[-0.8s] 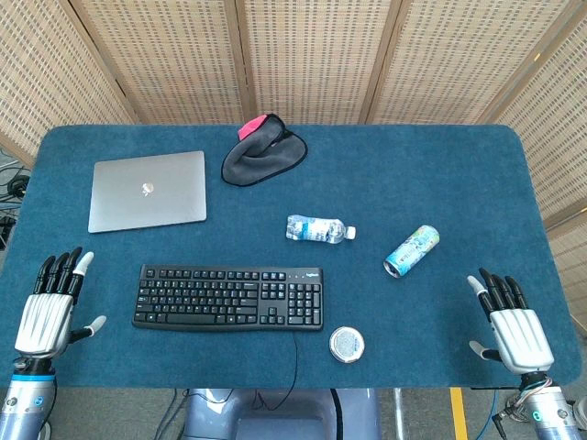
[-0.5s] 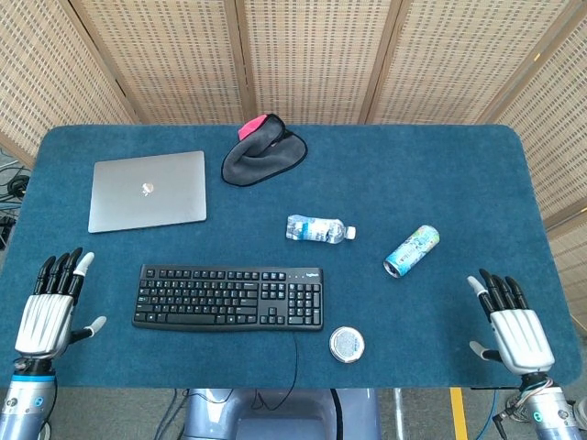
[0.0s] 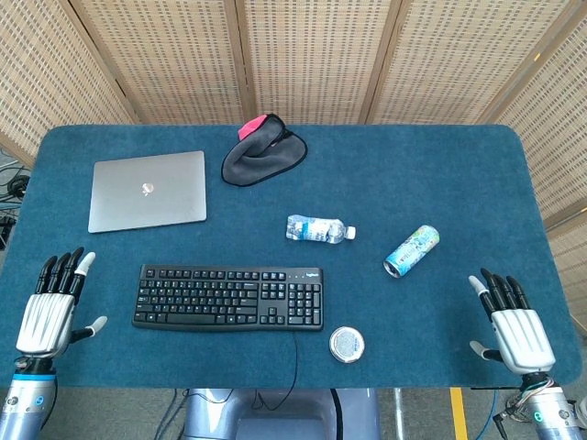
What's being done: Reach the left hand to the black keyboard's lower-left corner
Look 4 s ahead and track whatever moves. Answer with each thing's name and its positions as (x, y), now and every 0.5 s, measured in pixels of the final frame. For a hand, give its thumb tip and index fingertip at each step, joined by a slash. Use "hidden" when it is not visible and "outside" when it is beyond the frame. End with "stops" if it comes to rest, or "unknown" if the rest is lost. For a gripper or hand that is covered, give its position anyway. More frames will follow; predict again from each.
left robot hand: (105, 318)/(94, 254) (107, 310)/(110, 258) (111, 306)/(127, 266) (127, 315)/(148, 285) (139, 316)/(159, 289) (147, 317)/(165, 292) (150, 317)/(168, 292) (152, 316)/(170, 292) (150, 309)/(165, 268)

